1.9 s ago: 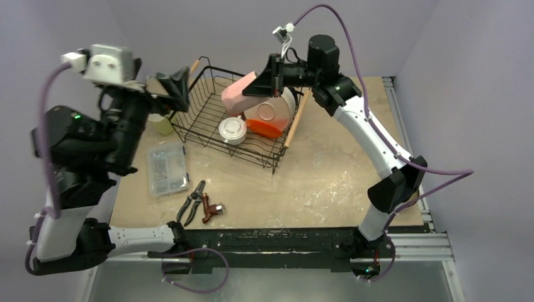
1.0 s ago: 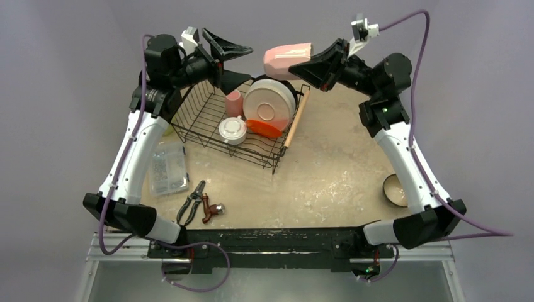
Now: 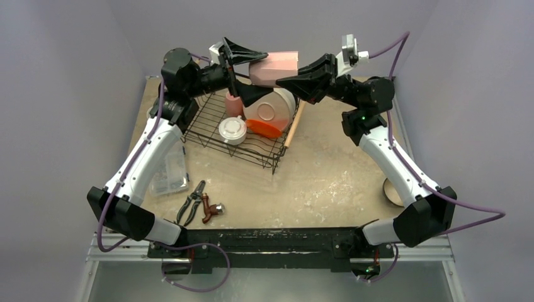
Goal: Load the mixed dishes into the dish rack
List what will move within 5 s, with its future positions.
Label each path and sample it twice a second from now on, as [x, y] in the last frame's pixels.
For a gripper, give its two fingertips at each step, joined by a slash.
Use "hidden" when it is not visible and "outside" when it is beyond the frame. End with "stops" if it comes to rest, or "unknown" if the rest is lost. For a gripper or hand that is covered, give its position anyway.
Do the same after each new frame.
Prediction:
pink faceted mug: [274, 68] [272, 73] [267, 72] [263, 70] [258, 69] [234, 83] [215, 93] [212, 96] stops
robot's left gripper: [272, 87]/[267, 55] [275, 90]/[271, 60] [276, 87]/[272, 57] [274, 82]/[270, 57] [261, 80]/[259, 56] [222, 87]/[238, 76] [200, 95]/[222, 93] [200, 94]/[220, 95] stops
robot's right gripper: [277, 80]/[277, 78] [275, 85]/[275, 83] [276, 84]/[276, 81] [274, 85]/[274, 78] [277, 84]/[289, 59] [309, 75]/[337, 68] [321, 89]/[351, 82] [324, 96]/[353, 90] [325, 99]/[355, 91] [324, 98]/[353, 90] [321, 99]/[350, 91]

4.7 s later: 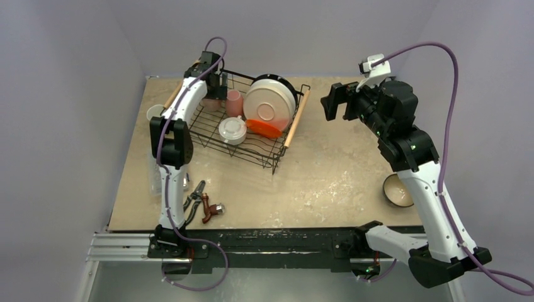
robot's left gripper: [202, 98]/[221, 99] [200, 92]/[223, 93] [199, 82]/[220, 82] [206, 76]/[219, 75] [208, 82]/[219, 80] [208, 86]/[213, 85] [208, 94]/[211, 93] [209, 109]/[213, 108] [205, 94]/[215, 86] [203, 90]/[211, 79] [203, 93]/[210, 85]
robot's right gripper: [323, 98]/[352, 90] [319, 100]/[348, 91] [317, 98]/[345, 89] [315, 97]/[343, 89] stops

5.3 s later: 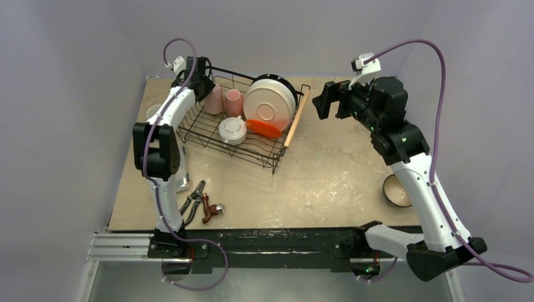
robot's left gripper: [204, 94]/[209, 88] [206, 93]/[210, 88] [205, 95]/[209, 89] [204, 101]/[210, 94] [202, 109]/[213, 98] [198, 106]/[213, 93] [194, 86]/[215, 77] [199, 98]/[221, 93] [202, 102]/[223, 97] stops

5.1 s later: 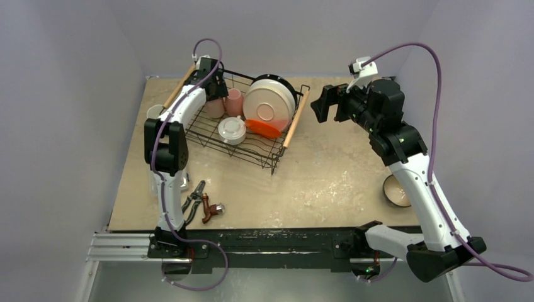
robot's left gripper: [204, 99]/[221, 95] [203, 91]/[221, 87] [204, 96]/[221, 91] [203, 96]/[221, 91] [203, 91]/[224, 85] [201, 89]/[222, 82] [179, 77]/[203, 66] [134, 113]/[151, 93] [144, 134]/[156, 115] [150, 124]/[154, 115] [152, 125]/[155, 121]
robot's right gripper: [312, 103]/[339, 95] [312, 103]/[339, 95] [312, 103]/[339, 95] [312, 103]/[339, 95] [312, 103]/[339, 95] [312, 103]/[339, 95] [315, 105]/[342, 97] [322, 106]/[351, 102] stops

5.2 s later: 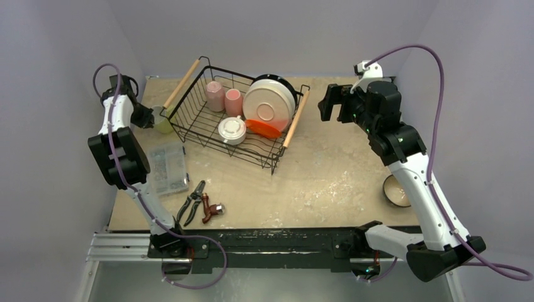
yellow-green mug: [161, 119] [147, 85] [194, 58] [242, 67] [249, 80] [251, 84] [254, 89] [256, 87] [254, 89] [273, 82] [276, 83]
robot's left gripper: [152, 126]/[153, 125] [120, 93]/[120, 92] [169, 45]/[169, 44] [230, 68]/[231, 68] [231, 75]/[232, 75] [234, 82]/[235, 82] [239, 85]/[240, 85] [239, 87]/[240, 87] [236, 89]/[245, 91] [223, 110]/[236, 111] [232, 84]/[242, 80]
robot's right gripper: [320, 103]/[348, 100] [318, 100]/[346, 98] [312, 99]/[339, 97] [293, 86]/[310, 84] [281, 83]/[287, 92] [262, 86]/[262, 103] [259, 94]/[258, 105] [259, 98]/[258, 103] [261, 101]/[260, 104] [281, 94]/[281, 96] [282, 97]/[284, 97]

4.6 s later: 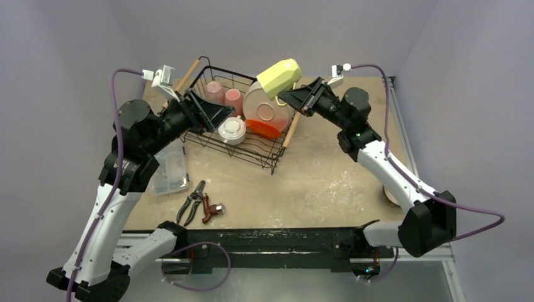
yellow-green mug: [279, 78] [275, 84] [260, 107] [251, 117] [242, 122] [239, 122] [236, 121] [232, 118] [224, 111] [212, 102] [209, 105]
robot's left gripper: [221, 108]/[233, 108] [237, 82]/[249, 77] [238, 109]/[260, 107] [229, 118]/[257, 112] [228, 126]/[253, 110] [230, 127]/[252, 112] [234, 126]/[251, 115] [228, 126]/[245, 112] [211, 112]/[229, 100] [202, 101]/[221, 93] [198, 106]/[214, 95]
robot's right gripper: [280, 94]/[281, 95] [280, 102]/[282, 100] [271, 120]/[273, 117] [264, 124]/[265, 120] [257, 129]/[258, 125] [256, 129]/[258, 126] [255, 129]/[257, 126] [249, 128]/[256, 113] [256, 124]/[276, 97] [292, 124]/[322, 103] [290, 128]/[318, 108]

